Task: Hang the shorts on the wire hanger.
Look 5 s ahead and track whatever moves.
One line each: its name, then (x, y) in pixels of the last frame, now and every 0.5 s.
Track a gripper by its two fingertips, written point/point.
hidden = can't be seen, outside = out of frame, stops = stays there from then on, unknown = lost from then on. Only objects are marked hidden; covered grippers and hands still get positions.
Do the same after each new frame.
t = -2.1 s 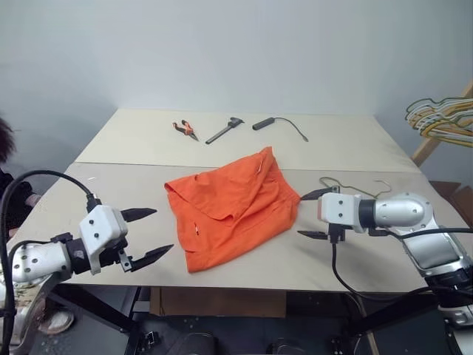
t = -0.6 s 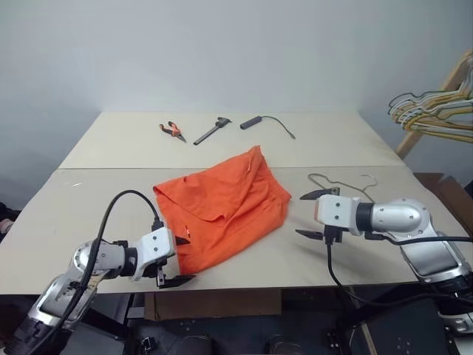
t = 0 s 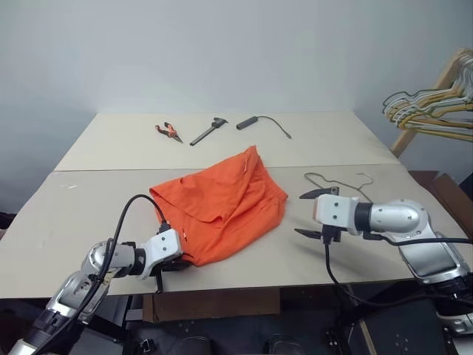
orange shorts: (219, 206) (208, 211) (203, 212) (205, 214) (213, 219) (205, 178) (188, 86) (202, 202) (201, 223) (203, 230) (205, 233)
green wire hanger: (354, 194) (352, 193) (351, 193) (351, 194) (350, 194) (352, 193) (344, 189) stops
left gripper: (191, 262)/(192, 265) (159, 256)/(160, 259) (149, 247)/(149, 252) (147, 240)/(147, 245) (146, 236)/(146, 239) (137, 156)/(138, 159) (86, 70)/(89, 73) (142, 248)/(143, 251) (149, 281)/(150, 289) (165, 246)/(171, 274) (188, 212)/(197, 251)
right gripper: (299, 197)/(294, 229) (282, 203)/(282, 232) (266, 205)/(270, 231) (262, 210)/(268, 230) (272, 222)/(275, 232) (273, 156)/(273, 160) (291, 66)/(289, 70) (269, 212)/(269, 216) (280, 230)/(280, 235) (304, 201)/(295, 218) (325, 178)/(308, 197)

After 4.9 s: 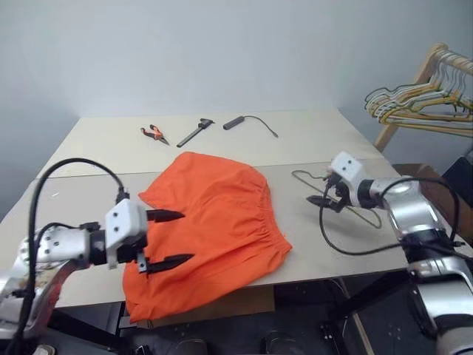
orange shorts: (205, 234) (205, 229) (197, 217) (197, 215) (200, 217) (201, 222) (202, 229) (200, 232) (197, 233) stops
green wire hanger: (341, 191) (344, 186) (350, 163) (346, 167) (341, 175) (302, 152) (259, 128) (248, 122) (247, 128) (228, 122) (202, 116)
left gripper: (186, 215)/(194, 255) (198, 199)/(208, 236) (211, 205)/(222, 240) (200, 217)/(211, 253) (202, 203)/(217, 237) (203, 158)/(224, 172) (204, 115)/(227, 111) (219, 105)/(226, 103) (218, 110)/(221, 110) (193, 103)/(197, 105) (145, 97)/(149, 99)
right gripper: (322, 179)/(306, 198) (334, 174)/(318, 190) (353, 164)/(332, 178) (329, 179)/(325, 182) (332, 177)/(330, 180) (295, 164)/(293, 166) (254, 148)/(251, 150) (243, 146)/(240, 148) (246, 149)/(239, 156) (255, 152)/(233, 179) (271, 177)/(264, 195)

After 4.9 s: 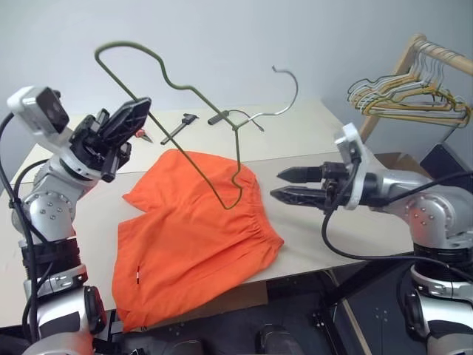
green wire hanger: (203, 118) (198, 108) (199, 105) (204, 112) (250, 128) (308, 181) (324, 222) (319, 229) (312, 229) (305, 220) (291, 209)
left gripper: (147, 98)/(151, 101) (138, 90)/(141, 92) (137, 88)/(141, 91) (146, 93)/(150, 95) (170, 137)/(179, 154) (193, 187)/(199, 220) (201, 208)/(202, 244) (201, 213)/(203, 248) (202, 215)/(205, 251) (203, 217)/(206, 254) (204, 221)/(207, 257)
right gripper: (277, 175)/(270, 193) (247, 185)/(241, 205) (232, 192)/(227, 208) (228, 198)/(225, 205) (260, 203)/(259, 206) (316, 241)/(315, 243) (333, 268)/(332, 271) (326, 271)/(326, 274) (322, 271)/(321, 274) (319, 266)/(318, 268) (311, 253)/(310, 256)

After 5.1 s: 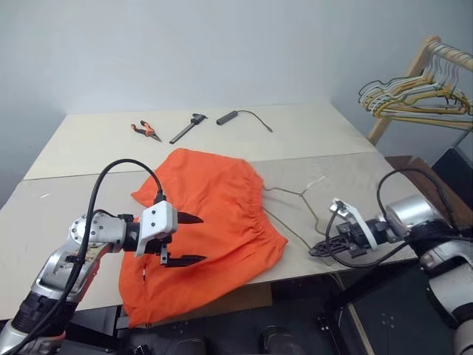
orange shorts: (200, 232) (203, 230) (204, 228) (206, 225) (197, 225) (189, 228) (184, 233) (184, 234) (182, 233) (176, 236) (175, 237)
green wire hanger: (288, 207) (274, 196) (270, 181) (268, 173) (252, 168) (231, 170) (222, 173) (224, 175) (220, 156) (215, 154) (214, 157)
left gripper: (204, 221)/(207, 257) (205, 218)/(208, 254) (205, 217)/(208, 253) (201, 124)/(217, 160) (200, 127)/(209, 162) (196, 138)/(197, 172) (185, 158)/(193, 173) (186, 163)/(194, 175) (182, 156)/(191, 167) (177, 156)/(186, 166) (177, 160)/(186, 170)
right gripper: (310, 251)/(309, 254) (294, 237)/(293, 240) (290, 222)/(289, 225) (295, 212)/(294, 215) (286, 201)/(285, 204) (271, 198)/(269, 201) (264, 197)/(262, 200) (264, 195)/(262, 197) (305, 155)/(285, 177) (276, 207)/(260, 215) (249, 212)/(243, 216)

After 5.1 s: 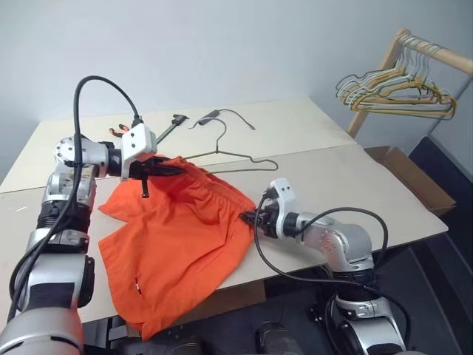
orange shorts: (174, 237) (190, 233) (212, 231) (217, 227) (223, 222) (227, 218) (228, 218) (228, 219) (228, 220) (248, 212) (283, 200)
green wire hanger: (214, 158) (208, 163) (211, 166) (214, 165) (217, 166) (221, 171) (224, 174) (226, 172) (227, 170) (263, 162) (320, 152)
left gripper: (177, 161)/(186, 171) (170, 168)/(179, 177) (172, 172)/(181, 181) (174, 168)/(182, 176) (177, 164)/(184, 171) (182, 165)/(188, 173) (185, 166)/(191, 174) (186, 162)/(194, 172) (187, 158)/(196, 170) (191, 138)/(200, 159) (190, 121)/(203, 148)
right gripper: (243, 213)/(239, 216) (263, 206)/(260, 209) (282, 192)/(279, 195) (282, 184)/(280, 186) (282, 174)/(280, 176) (272, 172)/(270, 174) (264, 175)/(262, 178) (265, 176)/(262, 180) (265, 177)/(262, 182) (292, 168)/(289, 173) (334, 152)/(332, 156)

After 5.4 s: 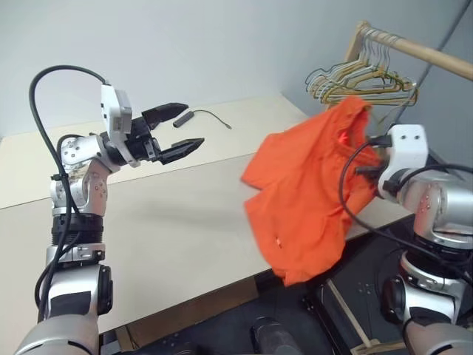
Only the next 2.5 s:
orange shorts: (311, 191) (349, 181) (378, 180) (406, 179) (406, 181) (405, 184)
green wire hanger: (364, 144) (409, 143) (439, 149) (469, 155) hidden hidden
left gripper: (188, 106)/(205, 139) (196, 104)/(214, 136) (202, 101)/(223, 133) (208, 98)/(231, 130) (212, 109)/(231, 143) (215, 112)/(231, 150)

